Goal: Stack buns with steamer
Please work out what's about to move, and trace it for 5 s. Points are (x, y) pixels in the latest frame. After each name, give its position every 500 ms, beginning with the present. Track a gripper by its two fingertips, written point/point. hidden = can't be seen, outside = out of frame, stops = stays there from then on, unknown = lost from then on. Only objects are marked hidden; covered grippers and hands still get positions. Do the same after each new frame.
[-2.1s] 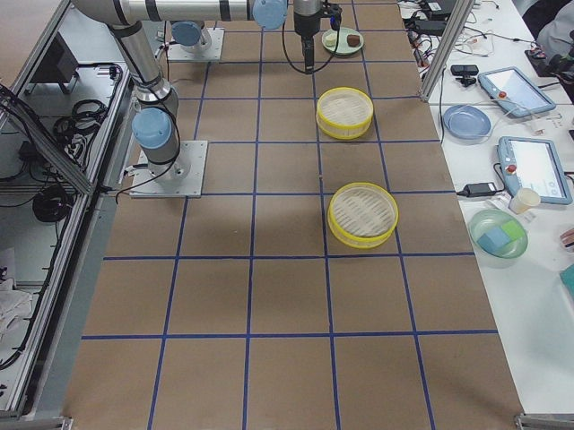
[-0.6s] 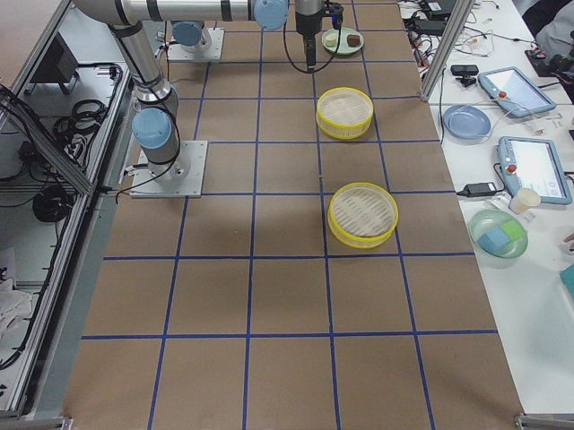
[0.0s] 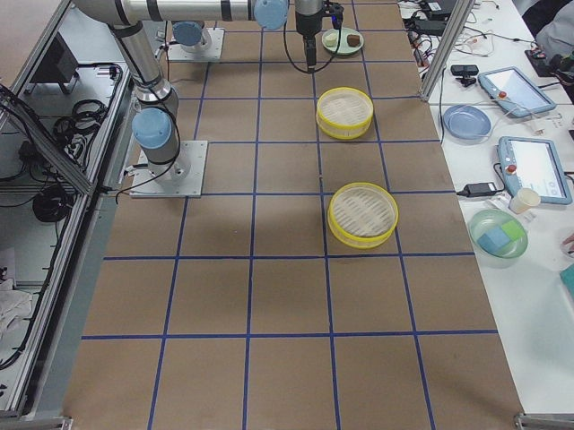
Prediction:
white bun: (330, 40) (330, 40) hidden hidden hidden hidden (345, 31) (349, 41) (357, 60) (355, 80) (350, 100)
robot's left gripper: outside outside (333, 9)/(338, 18) (332, 28)/(338, 36) (331, 36)/(335, 43) (331, 40)/(331, 42) (341, 30)/(341, 31) (353, 37)/(353, 37) (360, 56)/(361, 56) (352, 83)/(353, 83) (342, 92)/(351, 92)
robot's right gripper: (309, 57)/(311, 74) (311, 60)/(313, 78) (323, 80)/(327, 98) (334, 100)/(339, 119) (345, 127)/(352, 148) (348, 154)/(358, 176) (357, 181)/(369, 204) (360, 203)/(371, 227) (364, 219)/(373, 243) (364, 229)/(371, 252) (361, 238)/(366, 255)

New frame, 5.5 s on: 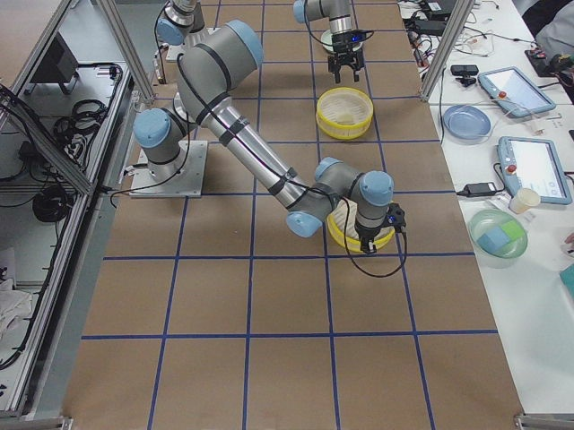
yellow steamer tray: (361, 219) (353, 217) (349, 210) (347, 200) (349, 191) (351, 184) (353, 171) (352, 152) (348, 116) (346, 97) (345, 95)
robot's left gripper: (341, 81)/(359, 79) (352, 48)/(367, 44) (345, 19)/(354, 22) outside/(345, 8) (347, 4)/(348, 15) (354, 22)/(356, 31) (353, 33)/(355, 41) (352, 40)/(352, 44) (353, 35)/(353, 37) (351, 22)/(352, 23) (349, 17)/(350, 18)
robot's right gripper: (362, 243)/(364, 251) (362, 246)/(363, 248) (359, 237)/(359, 240) (354, 224)/(355, 226) (357, 217)/(357, 220) (360, 209)/(360, 212) (360, 195)/(361, 198) (360, 176)/(361, 178) (351, 137)/(351, 139) (345, 105)/(345, 107) (343, 112)/(343, 114)

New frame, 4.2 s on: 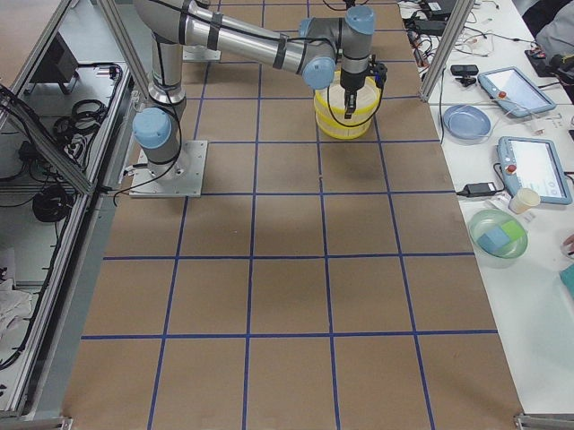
robot's left gripper: (353, 29)/(353, 30) (350, 19)/(350, 19) (349, 17)/(350, 18) (349, 17)/(350, 18) (349, 18)/(350, 18) (349, 18)/(350, 18) (349, 18)/(350, 19) (350, 19)/(351, 19) (350, 19)/(351, 20) (353, 25)/(354, 25) (359, 39)/(360, 39)
robot's right gripper: (348, 117)/(348, 119) (345, 107)/(345, 108) (343, 114)/(342, 116) (344, 115)/(344, 117) (347, 115)/(347, 117) (347, 116)/(347, 118) (346, 118)/(346, 119) (345, 118)/(345, 120) (346, 112)/(345, 121) (341, 89)/(340, 106) (331, 78)/(334, 95)

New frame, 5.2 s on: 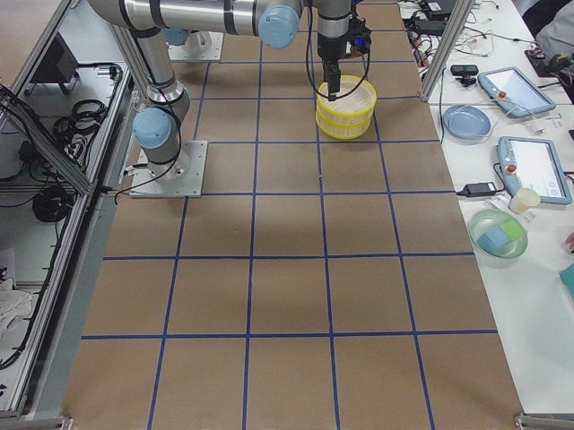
robot's left gripper: (358, 49)/(360, 49) (346, 78)/(348, 78) (338, 83)/(350, 80) (338, 75)/(355, 71) (346, 62)/(361, 58) (342, 29)/(352, 31) outside outside outside outside outside
robot's right gripper: (328, 82)/(332, 100) (318, 70)/(321, 88) (317, 65)/(319, 83) (316, 64)/(319, 82) (315, 58)/(317, 75) (306, 38)/(307, 54) (304, 37)/(309, 52) (307, 40)/(312, 56) (310, 44)/(314, 61) stops

